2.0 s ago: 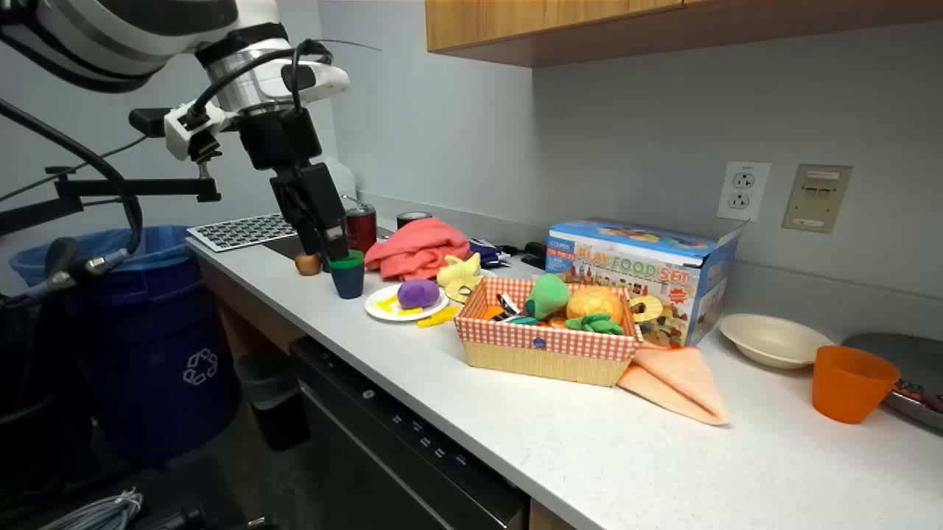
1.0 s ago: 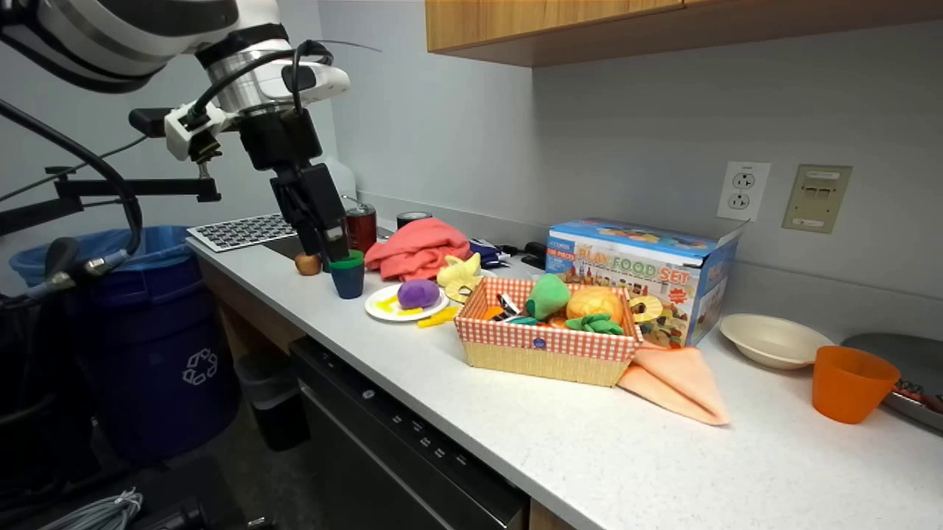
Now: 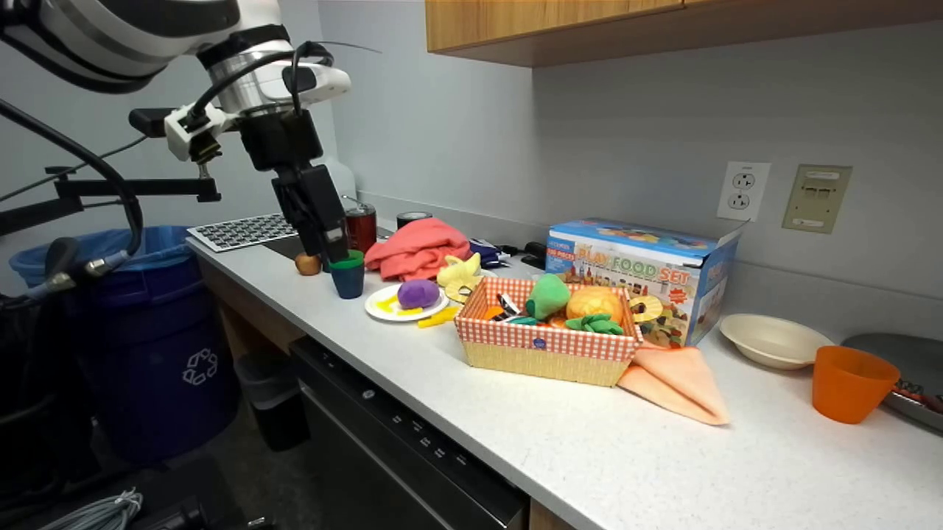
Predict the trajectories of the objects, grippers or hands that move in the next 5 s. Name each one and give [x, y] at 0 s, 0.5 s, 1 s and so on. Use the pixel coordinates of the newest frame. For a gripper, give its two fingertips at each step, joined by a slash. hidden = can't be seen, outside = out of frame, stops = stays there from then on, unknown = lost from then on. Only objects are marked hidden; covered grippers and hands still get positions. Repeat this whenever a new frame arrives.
gripper: [340, 258]/[317, 253] [365, 253]/[346, 251] [369, 255]/[350, 254] [380, 244]/[360, 246] [424, 170]/[400, 187] [437, 146]/[412, 167] [445, 130]/[418, 152] [470, 105]/[439, 128] [472, 103]/[441, 126] [525, 47]/[487, 87] [567, 9]/[519, 56]

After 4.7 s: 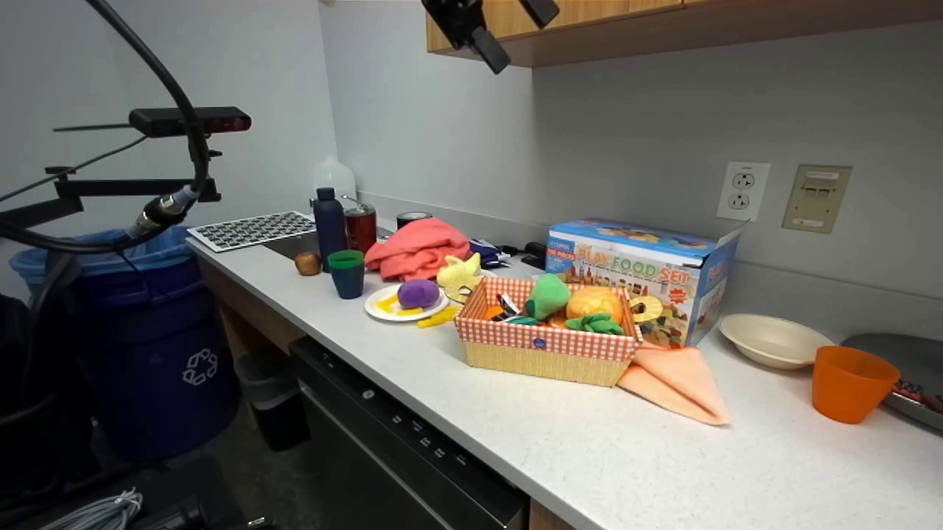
gripper: [550, 20]/[506, 65] [567, 11]/[519, 57] outside/[568, 10] outside outside outside outside outside outside outside outside

